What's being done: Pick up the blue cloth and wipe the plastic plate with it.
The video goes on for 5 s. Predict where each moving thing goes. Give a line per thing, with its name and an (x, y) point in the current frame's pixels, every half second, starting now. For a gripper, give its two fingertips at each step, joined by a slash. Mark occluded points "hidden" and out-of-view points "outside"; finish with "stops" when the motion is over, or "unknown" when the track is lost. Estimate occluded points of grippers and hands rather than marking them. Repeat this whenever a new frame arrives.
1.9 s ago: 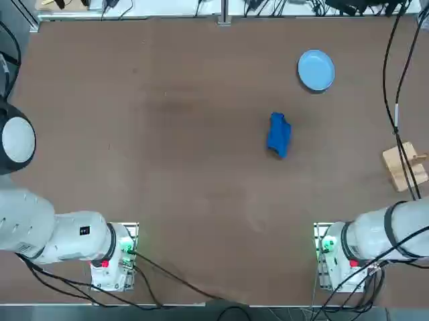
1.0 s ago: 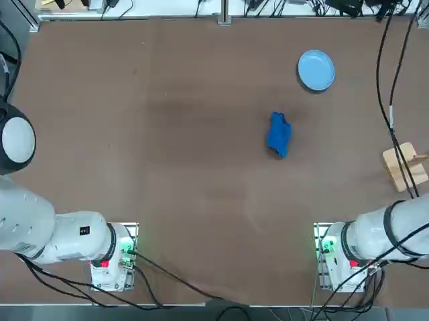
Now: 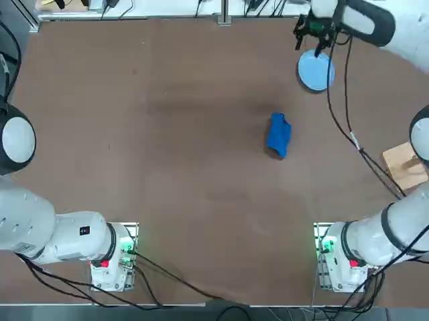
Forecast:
blue cloth: (279, 134) (279, 134) (279, 134) (279, 134) (279, 134) (279, 135) (279, 136) (279, 137) (279, 135) (280, 132) (286, 124)
right gripper: (297, 49)/(316, 56) (282, 72)/(300, 80) (274, 92)/(291, 100) (268, 112)/(285, 120) (266, 121)/(283, 128) (267, 123)/(283, 129) (267, 127)/(282, 133) (269, 129)/(281, 134) (272, 128)/(278, 130) (274, 124)/(278, 126) (280, 114)/(284, 116)

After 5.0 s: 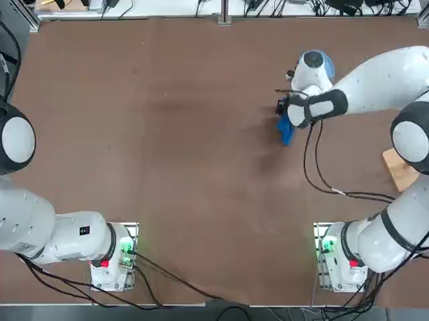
blue cloth: (286, 124) (297, 96) (312, 79) (323, 69) (335, 68) (332, 69) (330, 70) (330, 72) (328, 72) stops
right gripper: (280, 114)/(284, 116) (294, 80)/(298, 82) (309, 62)/(313, 64) (321, 52)/(325, 53) (332, 54)/(337, 55) (329, 55)/(333, 56) (326, 58)/(330, 60) (325, 63)/(329, 65) (322, 65)/(326, 67) (319, 67)/(323, 69) (317, 69)/(321, 70)

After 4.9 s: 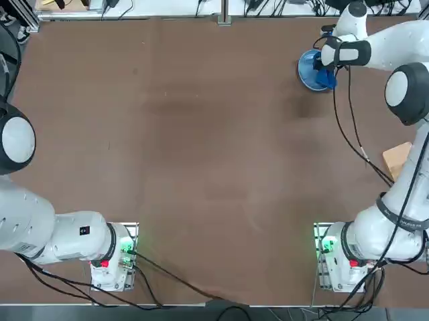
blue cloth: (325, 74) (325, 74) (318, 75) (311, 77) (310, 71) (314, 68) (320, 69) (323, 74) (318, 75) (311, 76) (313, 70)
right gripper: (317, 69)/(321, 70) (317, 69)/(321, 70) (309, 70)/(313, 72) (302, 71)/(305, 73) (302, 63)/(305, 65) (308, 58)/(311, 60) (314, 62)/(318, 64) (317, 67)/(320, 69) (311, 69)/(315, 71) (304, 70)/(307, 72) (307, 62)/(310, 64)

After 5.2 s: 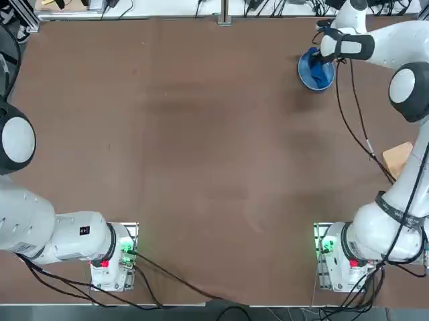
blue cloth: (317, 68) (326, 72) (322, 80) (315, 81) (314, 78) (318, 79) (323, 79) (317, 81) (310, 76) (316, 71) (325, 71)
right gripper: (312, 60)/(315, 62) (322, 65)/(325, 67) (317, 73)/(320, 75) (308, 73)/(311, 75) (308, 69)/(312, 71) (313, 70)/(317, 72) (318, 70)/(322, 72) (310, 73)/(313, 75) (304, 66)/(308, 68) (312, 61)/(315, 63) (322, 62)/(326, 64)

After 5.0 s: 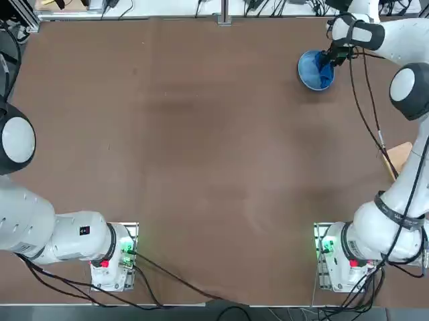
blue cloth: (325, 71) (322, 76) (310, 78) (311, 71) (317, 68) (322, 69) (323, 65) (327, 57) (332, 50) (319, 59) (305, 67)
right gripper: (322, 62)/(326, 64) (320, 68)/(323, 70) (308, 68)/(311, 70) (308, 61)/(311, 63) (315, 59)/(318, 61) (320, 58)/(324, 60) (323, 47)/(326, 49) (327, 37)/(331, 38) (332, 29)/(336, 30) (319, 37)/(323, 39) (306, 46)/(310, 47)

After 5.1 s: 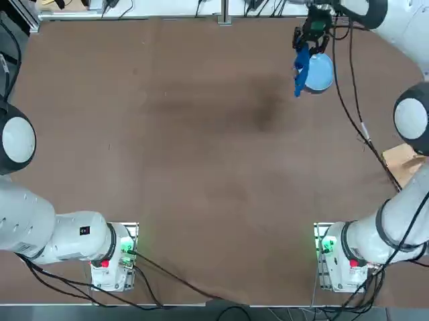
blue cloth: (302, 69) (292, 91) (286, 109) (282, 123) (281, 127) (280, 132) (278, 125) stops
right gripper: (302, 48)/(306, 49) (291, 72)/(295, 74) (285, 91)/(289, 92) (281, 105)/(286, 107) (277, 110)/(286, 113) (274, 116)/(287, 119) (273, 99)/(291, 103) (283, 84)/(301, 88) (304, 68)/(323, 70) (327, 46)/(348, 48) (349, 23)/(373, 25)

